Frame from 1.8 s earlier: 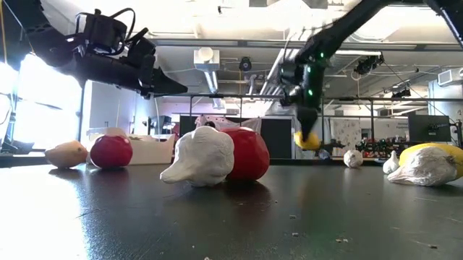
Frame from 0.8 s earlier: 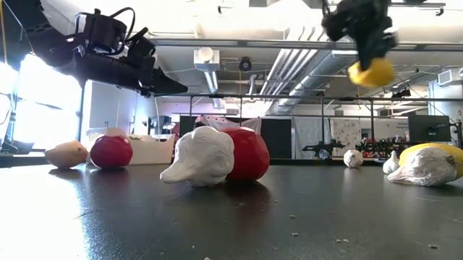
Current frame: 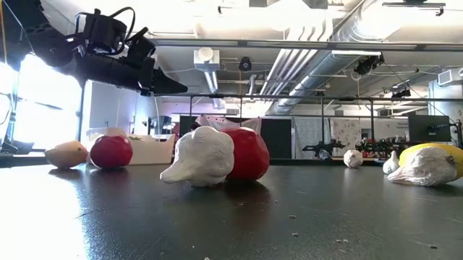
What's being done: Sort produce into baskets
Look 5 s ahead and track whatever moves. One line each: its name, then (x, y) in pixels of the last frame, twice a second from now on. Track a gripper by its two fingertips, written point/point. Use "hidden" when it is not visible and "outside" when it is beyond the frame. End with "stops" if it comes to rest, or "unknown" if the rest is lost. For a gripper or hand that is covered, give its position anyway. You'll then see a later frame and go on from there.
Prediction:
small white garlic bulb: (392, 165) (392, 165) (392, 165) (392, 165) (392, 165) (392, 165) (392, 165) (392, 165) (392, 165) (367, 155) (257, 99)
right gripper: outside outside outside outside outside outside outside (396, 144)/(394, 143) (396, 157)/(393, 155) (367, 145)/(365, 144) (264, 92)/(265, 95)

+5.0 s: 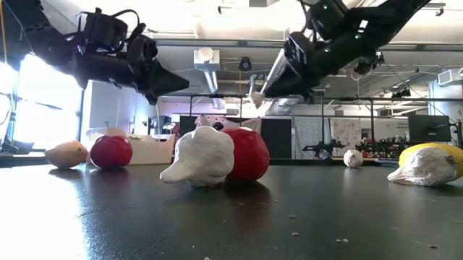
small white garlic bulb: (257, 99) (235, 89) (234, 84) (233, 83) (231, 82) (215, 77) (166, 55) hidden hidden hidden hidden
left gripper: (189, 82)/(188, 87) (207, 75)/(206, 86) (227, 79)/(224, 94) (230, 76)/(225, 89) (232, 74)/(224, 85) (215, 68)/(207, 81) (166, 41)/(158, 64) outside outside outside outside
right gripper: (264, 92)/(265, 95) (242, 83)/(243, 86) (240, 78)/(242, 81) (240, 76)/(241, 79) (239, 74)/(241, 79) (239, 71)/(243, 83) (239, 73)/(244, 84) (239, 73)/(244, 83) (239, 74)/(244, 83) (239, 74)/(244, 84) (243, 80)/(247, 90)

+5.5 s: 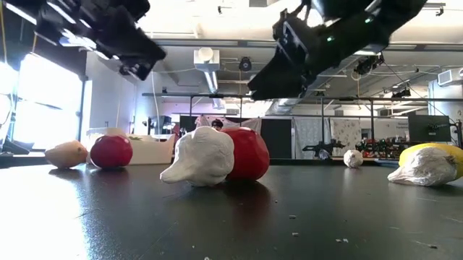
red tomato: (241, 155) (241, 155) (241, 155) (241, 154) (238, 148) (211, 123) (179, 104) (150, 103) (150, 119) (148, 130) (148, 131)
left gripper: (166, 52)/(164, 56) (176, 33)/(175, 39) (177, 33)/(176, 38) (179, 37)/(178, 42) (177, 39)/(176, 44) (164, 29)/(164, 33) (151, 25)/(151, 29) (140, 16)/(140, 19) stops
right gripper: (247, 85)/(251, 97) (255, 77)/(261, 96) (244, 86)/(257, 107) (221, 131)/(236, 136) (222, 154)/(234, 148) (195, 123)/(210, 125) (164, 105)/(180, 107) (136, 102)/(153, 104) (138, 118)/(156, 120) (137, 129)/(157, 130) (136, 131)/(157, 131)

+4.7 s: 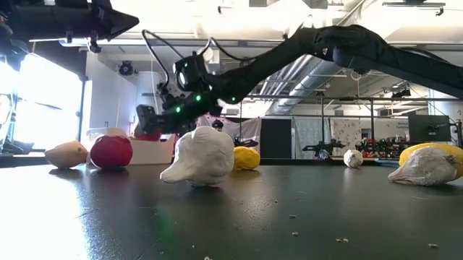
left gripper: (139, 19)/(139, 22) (139, 19)/(139, 23) (139, 19)/(139, 23) (138, 19)/(138, 23) (136, 19)/(136, 23) (135, 19)/(135, 23) (134, 21)/(134, 24) (134, 22)/(134, 26) (135, 23)/(135, 27) (135, 24)/(135, 28) (138, 28)/(138, 32)
right gripper: (136, 132)/(156, 133) (136, 129)/(157, 130) (137, 127)/(158, 127) (135, 125)/(158, 126) (133, 123)/(156, 124) (131, 121)/(155, 123) (132, 124)/(155, 125) (142, 131)/(157, 131) (158, 140)/(163, 138) (171, 142)/(175, 142) (183, 130)/(186, 132)

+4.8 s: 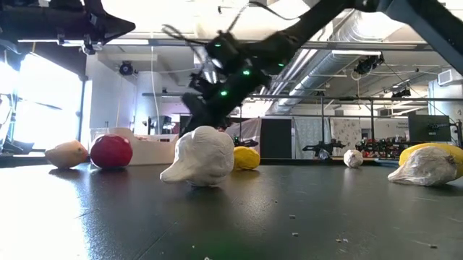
tan potato: (67, 155) (67, 155) (67, 155) (67, 155) (66, 154) (61, 154) (46, 154) (49, 155) (51, 155) (42, 155) (64, 145)
left gripper: (135, 25)/(135, 28) (141, 34)/(141, 38) (112, 80)/(115, 80) (83, 113)/(93, 114) (68, 134)/(86, 134) (61, 152)/(82, 147) (63, 152)/(75, 151) (73, 137)/(78, 136) (53, 144)/(71, 142) (54, 159)/(72, 152) (76, 146)/(89, 142)
right gripper: (181, 136)/(184, 136) (187, 121)/(190, 124) (208, 115)/(211, 116) (217, 113)/(220, 114) (217, 114)/(220, 116) (218, 115)/(221, 116) (218, 115)/(221, 116) (221, 113)/(224, 115) (224, 116)/(226, 117) stops

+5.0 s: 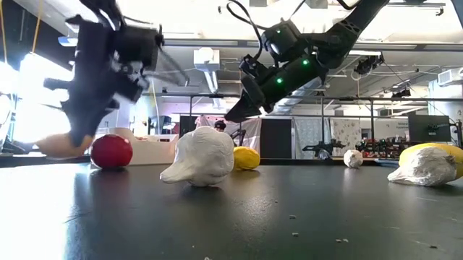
tan potato: (64, 145) (144, 105) (184, 77) (197, 56) (207, 41) (212, 45) (239, 53) (346, 57) (438, 58) hidden hidden
dark red apple: (111, 152) (122, 152) (127, 152) stops
left gripper: (76, 146)/(89, 142) (155, 94)/(147, 98) (191, 60)/(178, 68) (200, 39)/(189, 48) (206, 21)/(199, 35) (211, 25)/(203, 38) (207, 21)/(205, 32) (207, 27)/(205, 38) stops
right gripper: (224, 117)/(227, 118) (212, 97)/(215, 102) (205, 76)/(210, 86) (201, 52)/(210, 69) (199, 34)/(213, 56) (199, 38)/(218, 58) (231, 49)/(250, 63) (349, 49)/(365, 63) (456, 43)/(462, 61) outside outside

